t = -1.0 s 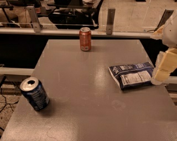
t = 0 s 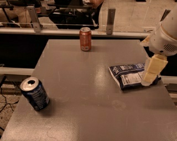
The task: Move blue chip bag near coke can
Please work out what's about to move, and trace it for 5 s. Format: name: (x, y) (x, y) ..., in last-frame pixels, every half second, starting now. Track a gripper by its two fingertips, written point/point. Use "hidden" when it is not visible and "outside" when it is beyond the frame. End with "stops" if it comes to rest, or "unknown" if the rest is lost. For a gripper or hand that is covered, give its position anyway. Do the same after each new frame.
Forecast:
blue chip bag: (134, 76) (134, 76) (134, 76) (134, 76) (134, 75) (132, 72) (128, 64) (121, 58) (115, 52) (112, 51) (110, 50)
robot gripper: (145, 84)/(141, 44) (140, 88)/(137, 51) (138, 91)/(134, 55) (136, 91)/(131, 59) (133, 85)/(128, 64) (128, 77)/(125, 64) (122, 65)/(119, 58) (116, 59)/(113, 52) (110, 52)/(108, 46) (107, 51)/(105, 45) (104, 51)/(102, 45)

